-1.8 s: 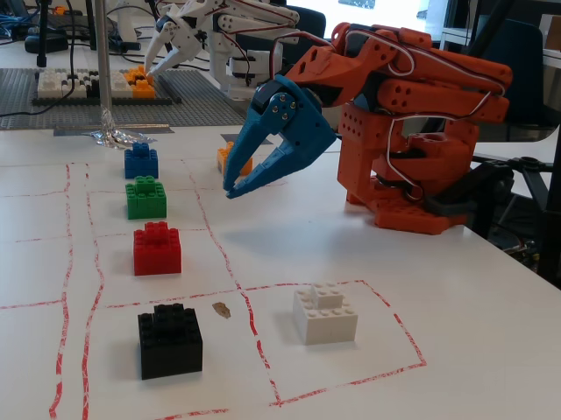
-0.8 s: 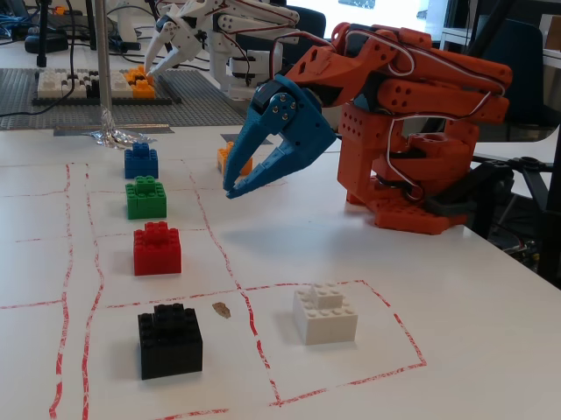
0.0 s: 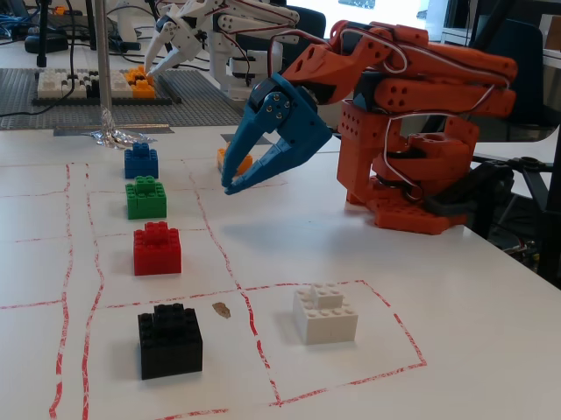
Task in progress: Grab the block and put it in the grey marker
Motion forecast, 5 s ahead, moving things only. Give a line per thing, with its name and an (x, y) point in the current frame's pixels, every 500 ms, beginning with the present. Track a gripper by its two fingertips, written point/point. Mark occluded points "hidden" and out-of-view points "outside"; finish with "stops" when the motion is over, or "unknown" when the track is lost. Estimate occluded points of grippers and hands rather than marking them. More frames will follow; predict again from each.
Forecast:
white toy block: (325, 314) (325, 314) (325, 314) (325, 314) (325, 314) (325, 314) (325, 314) (323, 311) (322, 309) (321, 264) (294, 155)
blue robot gripper: (224, 186)/(227, 192) (231, 102)/(235, 109) (354, 181)/(353, 178) (384, 233)/(373, 215) (390, 277)/(368, 243) (396, 322)/(364, 272) (373, 339)/(341, 281) (348, 340)/(323, 291) (333, 340)/(313, 297) (327, 293)/(314, 255) (282, 175)/(300, 149)

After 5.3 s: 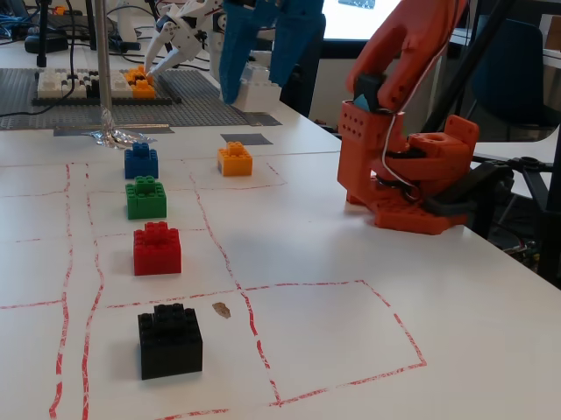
white toy block: (256, 90) (277, 69) (263, 101) (250, 109) (246, 120) (242, 129) stops
blue robot gripper: (229, 102)/(275, 85) (254, 79)/(294, 70) (245, 110)/(277, 102) (232, 118)/(264, 111) (228, 128)/(261, 122) (221, 132)/(262, 131) (222, 120)/(267, 121) (248, 88)/(280, 88) (268, 121)/(279, 121) (247, 167)/(252, 173) (227, 179)/(230, 186)

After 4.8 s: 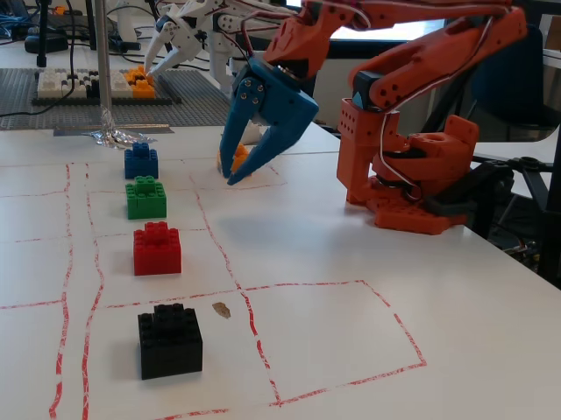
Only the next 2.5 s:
blue robot gripper: (226, 177)/(230, 184) (227, 181)/(230, 188) (229, 186)/(231, 193) stops

